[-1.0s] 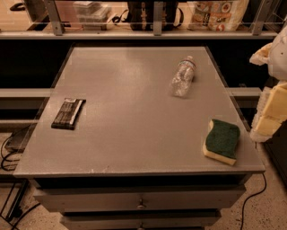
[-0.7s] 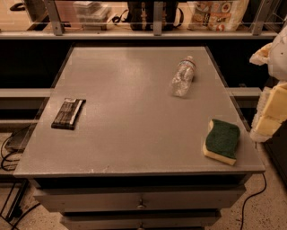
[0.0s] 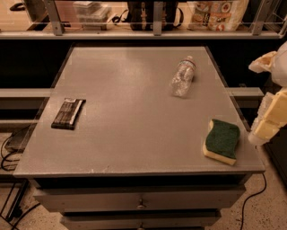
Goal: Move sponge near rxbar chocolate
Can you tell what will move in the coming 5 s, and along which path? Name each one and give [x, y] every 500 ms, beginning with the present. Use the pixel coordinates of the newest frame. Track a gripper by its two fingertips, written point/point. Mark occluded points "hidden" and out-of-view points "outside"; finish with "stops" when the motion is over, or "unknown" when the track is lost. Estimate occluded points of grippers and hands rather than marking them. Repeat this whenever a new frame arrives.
green and yellow sponge: [222, 141] [222, 141] [222, 141] [222, 141] [222, 141] [218, 138] [210, 123] [197, 104] [181, 89] [166, 87] [133, 81]
robot gripper: [255, 141]/[250, 67] [243, 148]/[244, 81] [229, 156]/[234, 93] [221, 163]/[226, 105] [214, 167]/[219, 119] [210, 157]/[215, 118] [202, 142]/[205, 103] [190, 125]/[192, 84] [176, 111]/[176, 67] [162, 109]/[161, 66] [131, 104]/[128, 61]

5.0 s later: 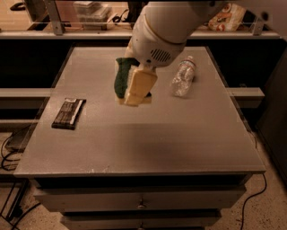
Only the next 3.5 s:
green and yellow sponge: [133, 81] [99, 82] [88, 87] [88, 94] [88, 100] [91, 105] [95, 110] [98, 114]
robot gripper: [131, 104]/[128, 61] [98, 104]/[93, 62] [87, 107]/[82, 68] [87, 112]/[83, 76] [87, 117]/[84, 84] [88, 122]/[87, 90] [91, 127]/[91, 90] [92, 130]/[94, 89]

